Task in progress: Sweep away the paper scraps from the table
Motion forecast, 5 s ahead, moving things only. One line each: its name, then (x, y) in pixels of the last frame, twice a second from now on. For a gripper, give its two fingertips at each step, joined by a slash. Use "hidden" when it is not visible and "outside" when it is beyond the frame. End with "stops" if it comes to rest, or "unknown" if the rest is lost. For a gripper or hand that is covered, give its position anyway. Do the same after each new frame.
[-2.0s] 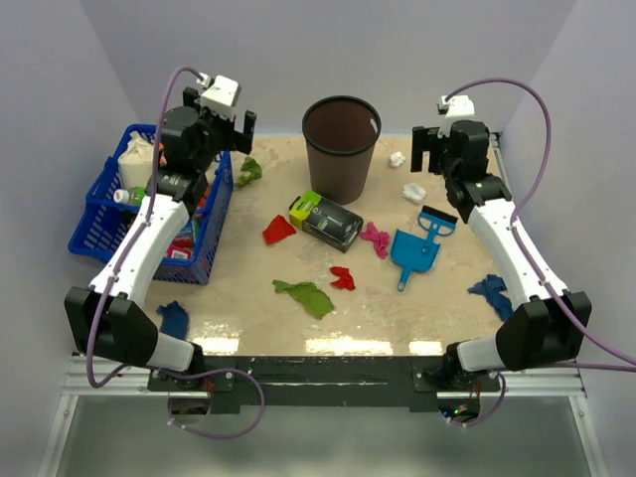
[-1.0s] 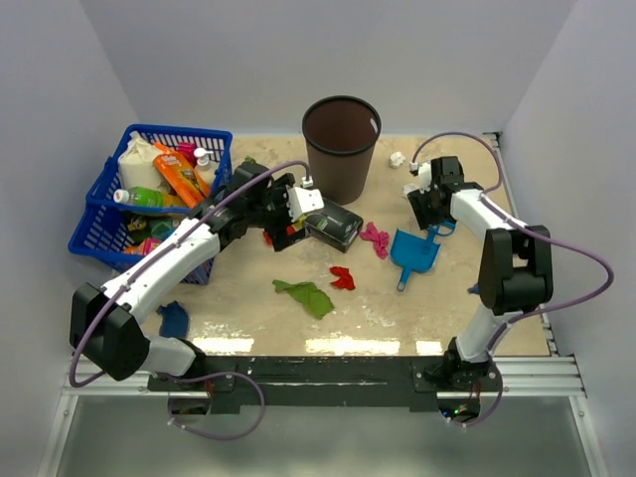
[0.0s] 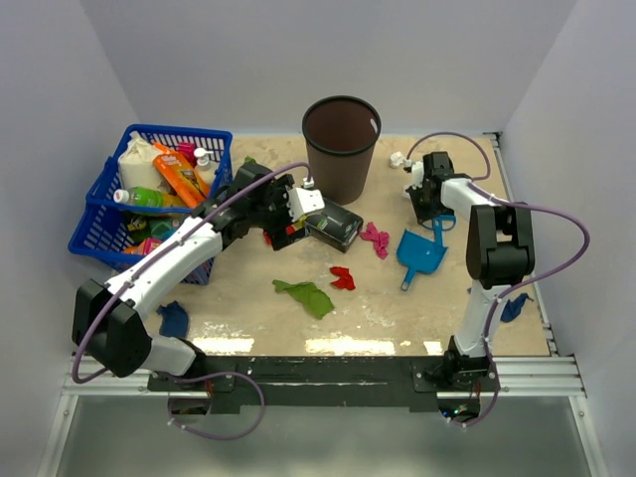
blue hand brush: (437, 225) (433, 210) (394, 183) (361, 205) (354, 207) (347, 202) (339, 200) (333, 201) stops
robot's left gripper: (289, 204)/(299, 237) (294, 195)/(303, 229) (309, 159)/(318, 195) (328, 170)/(327, 201) (342, 187)/(339, 205) (342, 202)/(341, 205) (314, 175)/(314, 177) (320, 194)/(320, 195) (321, 188)/(321, 189) stops
robot's right gripper: (419, 220)/(420, 220) (426, 196)/(426, 196) (385, 175)/(385, 175) (349, 210)/(349, 210) (342, 209)/(342, 209) (343, 211)/(344, 196) (367, 189)/(377, 162) (356, 194)/(358, 181) (346, 195)/(347, 189) stops

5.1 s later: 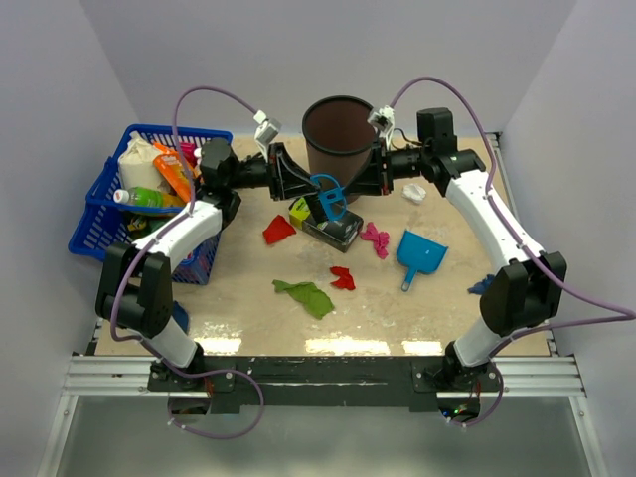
blue hand brush: (332, 197) (404, 164) (482, 172) (498, 199) (503, 203) (505, 207) (505, 209) (497, 205) (472, 201) (415, 204) (352, 230)
blue dustpan: (419, 255) (419, 255) (419, 255) (419, 255) (419, 255) (420, 256) (421, 260) (407, 251) (322, 240) (277, 234) (251, 208)
robot's left gripper: (320, 185)/(320, 189) (317, 173)/(324, 186) (379, 228)/(382, 247) (394, 249)/(405, 261) (399, 272)/(415, 287) (398, 275)/(411, 287) (392, 276)/(398, 282) (375, 262)/(378, 268) (280, 255)/(282, 262) (238, 261)/(241, 267) (216, 233)/(222, 237)
robot's right gripper: (345, 190)/(345, 189) (405, 162)/(406, 161) (482, 180)/(484, 179) (498, 197)/(500, 197) (504, 206)/(506, 206) (504, 207)/(506, 206) (506, 207)/(508, 207) (498, 207)/(500, 207) (473, 202)/(475, 202) (412, 203)/(413, 202) (353, 224)/(354, 223)

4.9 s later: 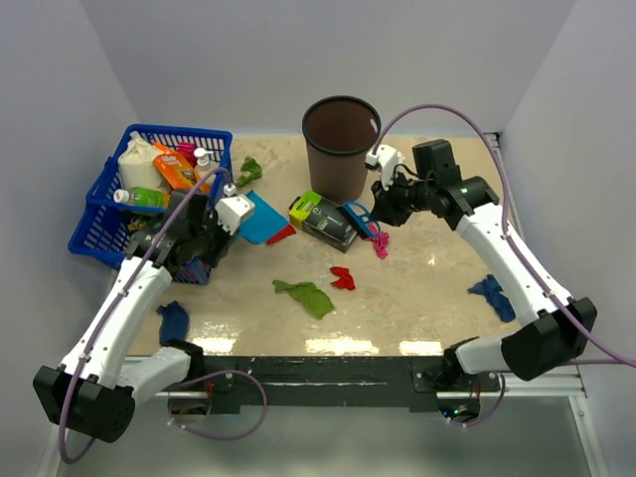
blue hand brush: (365, 217) (314, 268) (323, 288) (361, 248) (413, 186) (390, 148) (386, 145) (389, 142) (405, 149) (405, 167) (407, 181)
blue dustpan: (256, 220) (235, 174) (237, 172) (249, 165) (255, 158) (263, 162) (263, 163) (263, 164) (262, 166) (260, 167) (262, 173)
brown waste bin: (341, 148) (341, 148) (341, 148) (341, 148) (341, 148) (341, 148) (349, 142) stops
large green paper scrap: (307, 297) (307, 297) (304, 297) (344, 284) (351, 282) stops
small red paper scrap: (343, 278) (343, 278) (343, 278) (374, 262) (379, 259) stops
small white paper scrap: (397, 159) (397, 159) (397, 159) (397, 159) (397, 159) (397, 159) (397, 159) (397, 159) (397, 159) hidden (394, 175)
robot's left gripper: (221, 248)/(227, 253) (209, 211)/(216, 214) (211, 209)/(218, 213) (220, 202)/(227, 206) (226, 192)/(232, 197) (230, 197)/(237, 202) (231, 200)/(237, 205) stops
robot's right gripper: (371, 216)/(372, 214) (323, 261)/(323, 260) (331, 278)/(332, 277) (377, 251)/(378, 250) (423, 180)/(424, 180) (413, 135)/(414, 134) (415, 133)/(416, 131) (407, 128)/(408, 126) (427, 148)/(428, 147) (416, 162)/(416, 161) (418, 191)/(418, 189)

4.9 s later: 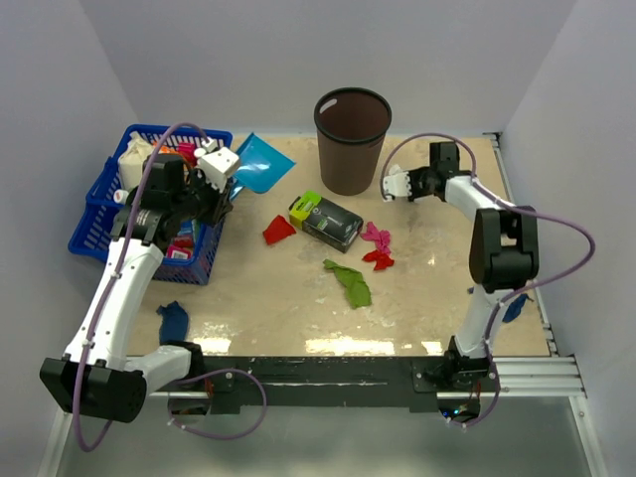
blue hand brush: (405, 182) (413, 178) (415, 183) (407, 207) (403, 221) (411, 232) (419, 244) (414, 249) (394, 257) (380, 264) (394, 246)
blue dustpan: (257, 167) (281, 202) (296, 236) (293, 271) (293, 286) (294, 286) (297, 286) (305, 289) (328, 284) (345, 278) (344, 283)
large green paper scrap: (351, 282) (351, 282) (351, 282) (351, 282) (351, 282) (351, 282) (351, 282) (350, 282) (344, 276) (343, 268) (344, 266)
small red paper scrap: (379, 259) (379, 259) (379, 262) (379, 271) (379, 275) (379, 275) (379, 275) (378, 276) (367, 280) (354, 283) (348, 291)
pink paper scrap: (377, 238) (377, 238) (376, 241) (373, 249) (372, 252) (372, 252) (372, 252) (371, 253) (365, 254) (364, 253) (364, 263)
small white paper scrap: (395, 172) (394, 190) (389, 208) (375, 229) (369, 238) (369, 238) (369, 238) (369, 238) (370, 238) (374, 240) hidden
larger white paper scrap: (413, 193) (416, 203) (415, 219) (406, 247) (402, 258) (402, 258) (402, 258) (398, 260) (380, 267) (363, 273) (361, 284)
robot's left gripper: (227, 201)/(233, 206) (233, 207)/(238, 211) (263, 258)/(264, 265) (252, 287)/(253, 294) (254, 286)/(258, 303) (251, 294)/(255, 311) (255, 296)/(256, 301) (261, 297)/(262, 303) (287, 285)/(288, 291) (305, 283)/(306, 289) (300, 289)/(301, 295)
robot's right gripper: (416, 179)/(415, 178) (426, 177)/(426, 175) (407, 199)/(408, 198) (400, 237)/(401, 235) (400, 219)/(401, 218) (412, 230)/(414, 229) (417, 241)/(418, 241) (413, 247)/(414, 247) (397, 256)/(398, 255) (379, 262)/(380, 262) (395, 245)/(396, 244)

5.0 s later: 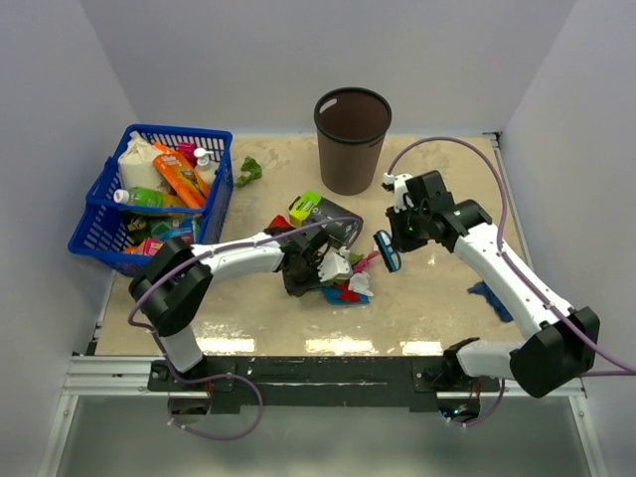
blue hand brush: (392, 247) (432, 217) (443, 212) (441, 219) (438, 227) (437, 234) (440, 235) (441, 238) (443, 241) stops
blue dustpan: (344, 283) (350, 270) (356, 253) (363, 221) (364, 199) (363, 180) (359, 161) (351, 132) (345, 109) (340, 104) (337, 110)
large green paper scrap: (344, 267) (351, 252) (359, 234) (364, 201) (363, 179) (360, 161) (354, 142) (344, 114) (337, 89) (335, 94) (334, 117)
small red paper scrap: (348, 292) (353, 278) (360, 261) (368, 229) (370, 205) (369, 186) (365, 167) (357, 139) (350, 117) hidden hidden
pink paper scrap: (364, 263) (374, 253) (383, 238) (391, 203) (391, 176) (388, 155) (382, 134) (370, 103) (363, 83) hidden hidden
larger white paper scrap: (361, 284) (368, 272) (377, 257) (387, 224) (389, 199) (388, 178) (383, 157) (373, 126) (365, 106) hidden hidden
robot's left gripper: (300, 289)/(301, 295) (304, 275)/(305, 281) (310, 260)/(311, 267) (317, 229)/(319, 236) (320, 209)/(323, 215) (319, 198)/(322, 204) (317, 185)/(320, 191) (309, 159)/(313, 165) (306, 130)/(310, 136) (293, 105)/(296, 112) (293, 107)/(293, 113)
robot's right gripper: (395, 245)/(396, 244) (437, 209)/(438, 209) (442, 212)/(444, 212) (442, 215)/(444, 215) (438, 228)/(440, 228) (439, 231)/(441, 231) (441, 232)/(442, 232) (442, 235)/(444, 236) (445, 238)/(447, 239) stops

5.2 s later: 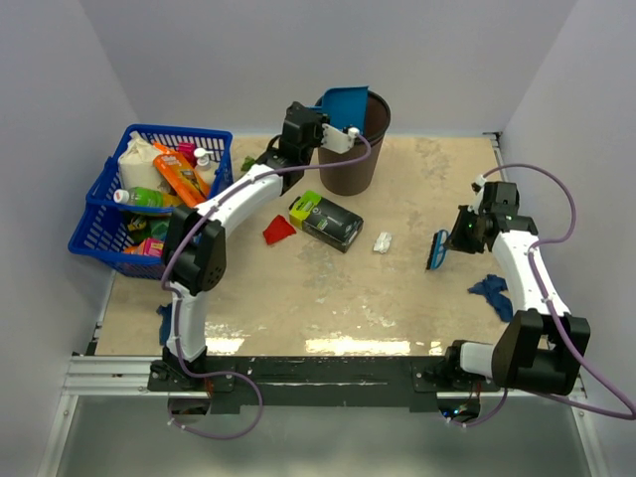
blue hand brush: (444, 246) (452, 234) (472, 233) (496, 247) (497, 272) (503, 272) (466, 267) (411, 250) (367, 249) (280, 262) (223, 282)
blue dustpan: (341, 110) (343, 88) (337, 146) (324, 260) (324, 272) (321, 259) (317, 241) (313, 216) (295, 172) (265, 104) (245, 77)
dark blue paper scrap: (498, 296) (498, 296) (498, 296) (498, 296) (498, 296) (496, 295) (450, 285) (391, 273) stops
robot's left gripper: (297, 104)/(296, 110) (292, 82)/(295, 88) (308, 168)/(308, 176) (280, 288)/(280, 294) (282, 279)/(283, 286) (278, 269)/(279, 275) (273, 256)/(274, 262) (269, 237)/(271, 243) (259, 202)/(263, 207) (236, 145)/(243, 151) (205, 117)/(214, 121)
robot's right gripper: (447, 245)/(448, 245) (449, 243)/(450, 244) (486, 210)/(488, 210) (518, 256)/(520, 255) (491, 257)/(493, 257) (517, 254)/(518, 253) (483, 273)/(485, 273) (419, 242)/(420, 242) (392, 240)/(393, 239) (290, 254)/(291, 252) (209, 285)/(209, 283)

